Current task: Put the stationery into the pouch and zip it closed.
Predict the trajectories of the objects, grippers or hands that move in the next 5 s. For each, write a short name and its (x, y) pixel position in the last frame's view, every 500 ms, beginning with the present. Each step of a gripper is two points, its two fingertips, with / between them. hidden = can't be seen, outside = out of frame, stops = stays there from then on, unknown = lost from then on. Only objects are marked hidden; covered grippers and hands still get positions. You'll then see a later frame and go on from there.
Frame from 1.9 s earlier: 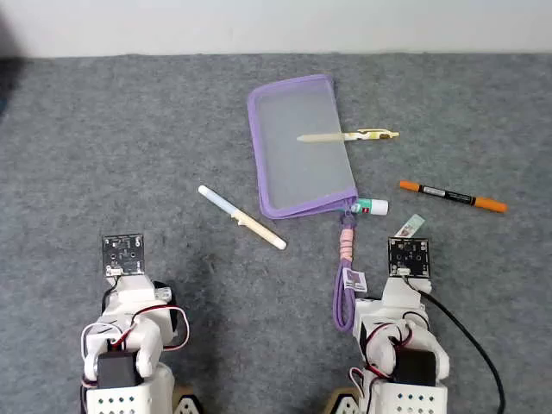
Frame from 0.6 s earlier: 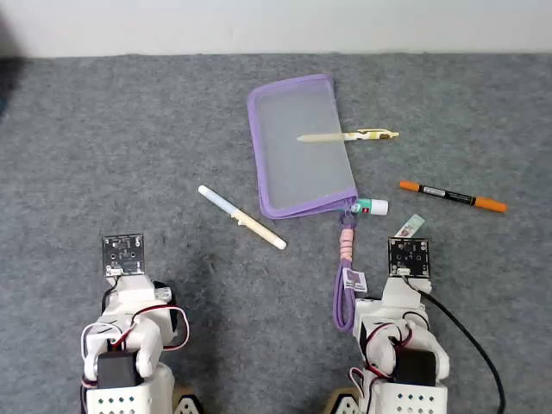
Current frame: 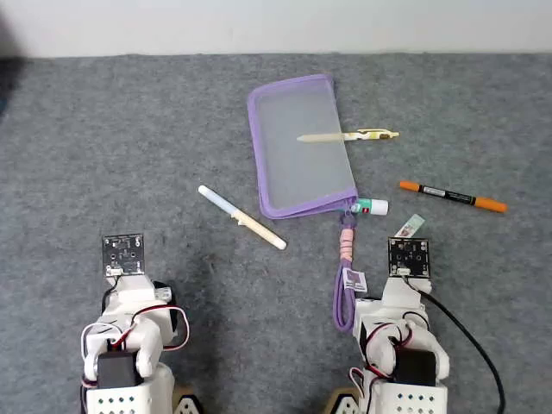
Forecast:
left gripper: (141, 279)/(147, 279) (141, 279)/(147, 279) (137, 263)/(143, 263) (129, 239)/(135, 239) (113, 220)/(120, 219) (107, 213)/(113, 213) (75, 213)/(82, 212) (71, 233)/(77, 231) (71, 236)/(77, 235) (71, 236)/(77, 235) (66, 237)/(72, 235)
right gripper: (382, 291)/(388, 291) (382, 291)/(388, 291) (382, 291)/(388, 291) (382, 291)/(388, 291) (383, 288)/(389, 288) (388, 273)/(396, 274) (387, 247)/(400, 248) (358, 214)/(383, 210) (333, 224)/(360, 216) (338, 228)/(357, 223) (345, 225)/(356, 222)

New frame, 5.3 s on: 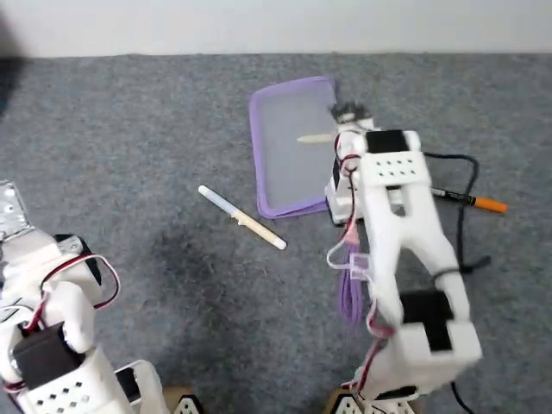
purple mesh zipper pouch: (304, 149) (291, 144) (278, 140) (257, 157) (290, 164) (288, 151) (286, 138) (271, 187) (267, 196) stops
left gripper: (59, 237)/(65, 235) (85, 221)/(91, 220) (110, 205)/(116, 204) (139, 209)/(145, 210) (139, 209)/(145, 210) (129, 211)/(135, 213) (118, 214)/(124, 215) (117, 210)/(137, 212) (158, 205)/(205, 215) (174, 207)/(219, 218) (191, 209)/(233, 221)
right gripper: (350, 216)/(358, 214) (333, 155)/(340, 151) (316, 93)/(323, 89) (287, 65)/(293, 61) (326, 115)/(333, 110) (295, 95)/(301, 89) (264, 76)/(269, 68) (269, 171)/(274, 164) (259, 200)/(264, 193) (257, 206)/(262, 199) (254, 212)/(260, 205)

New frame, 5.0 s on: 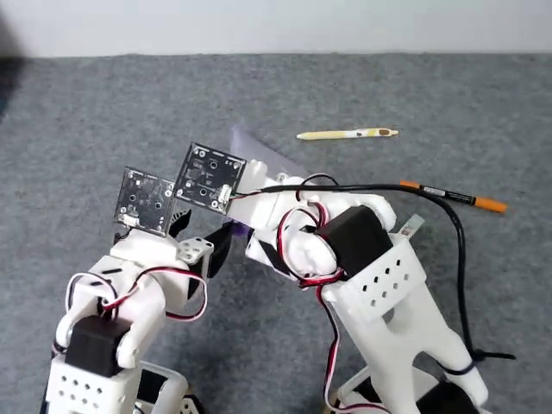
purple mesh zipper pouch: (267, 194) (267, 194) (267, 197) (267, 196) (267, 189) (264, 182) (258, 178) (253, 184) (250, 197) (246, 202) (254, 204)
left gripper: (191, 209)/(233, 221) (195, 208)/(237, 221) (199, 212)/(242, 226) (206, 210)/(246, 225) (222, 209)/(249, 219) (231, 210)/(243, 214) (221, 204)/(227, 207) (199, 200)/(206, 202) (185, 206)/(191, 208) (175, 210)/(182, 212) (190, 214)/(197, 216)
right gripper: (254, 212)/(260, 205) (256, 212)/(261, 205) (256, 213)/(261, 206) (259, 213)/(264, 206) (257, 213)/(262, 206) (255, 213)/(260, 207) (256, 214)/(262, 207) (276, 214)/(281, 207) (313, 212)/(318, 205) (336, 209)/(342, 203) (344, 206)/(350, 200)

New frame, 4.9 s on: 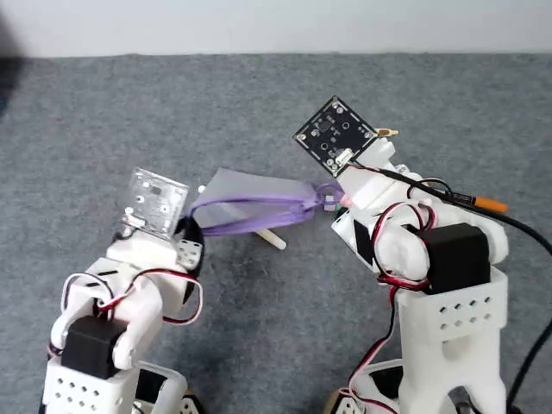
purple mesh zipper pouch: (252, 204) (262, 208) (248, 217) (229, 227) (211, 236) (195, 236) (187, 236) (182, 239) (177, 243) (172, 246) (172, 245)
left gripper: (185, 213)/(191, 216) (213, 216)/(220, 219) (194, 225)/(201, 227) (173, 232)/(180, 233) (152, 238)/(159, 240) (134, 242)/(141, 243) (125, 242)/(132, 243) (120, 247)/(127, 248) (115, 253)/(122, 253) (110, 258)/(117, 258) (110, 257)/(117, 257)
right gripper: (346, 205)/(352, 199) (335, 208)/(341, 202) (323, 211)/(329, 204) (306, 214)/(313, 207) (295, 218)/(305, 209) (304, 221)/(330, 209) (312, 204)/(344, 188) (287, 203)/(316, 187) (253, 207)/(278, 191) (227, 207)/(248, 192) (233, 188)/(248, 177)

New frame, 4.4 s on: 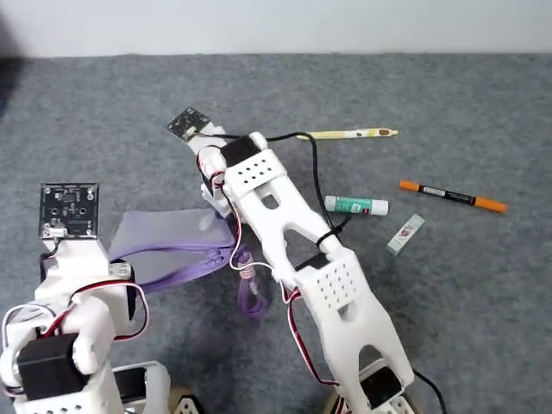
purple mesh zipper pouch: (172, 246) (172, 245) (171, 244) (171, 239) (172, 230) (176, 227) (180, 224) (183, 222) stops
blue and cream pen: hidden hidden hidden hidden (275, 235) (243, 214) (210, 193) (184, 176) hidden hidden hidden
left gripper: (110, 258)/(117, 258) (110, 257)/(117, 257) (110, 256)/(117, 256) (112, 245)/(119, 245) (116, 225)/(123, 224) (120, 223)/(127, 223) (125, 222)/(132, 221) stops
right gripper: (226, 210)/(248, 195) (232, 192)/(248, 180) (238, 173)/(249, 165) (251, 182)/(261, 177) (264, 219)/(277, 214) (230, 199)/(246, 192) (197, 179)/(214, 170) (180, 166)/(200, 155) (229, 182)/(255, 169) (311, 205)/(341, 195) (377, 221)/(406, 225)

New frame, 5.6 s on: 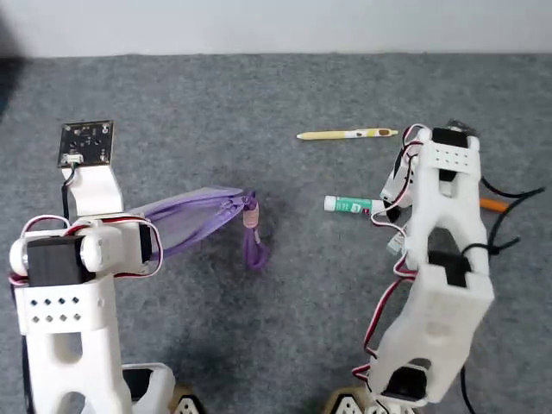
pale green eraser: (405, 235) (405, 235) (407, 236) (408, 237) (395, 231) (322, 202) (240, 188) (197, 190) (182, 193) hidden hidden
right gripper: (395, 227)/(423, 238) (398, 229)/(417, 239) (400, 227)/(420, 236) (402, 225)/(422, 232) (387, 219)/(408, 224) (303, 198)/(329, 199) (224, 186)/(250, 180) (182, 189)/(209, 178) (178, 194)/(204, 184) (234, 195)/(260, 188) (289, 196)/(317, 192)

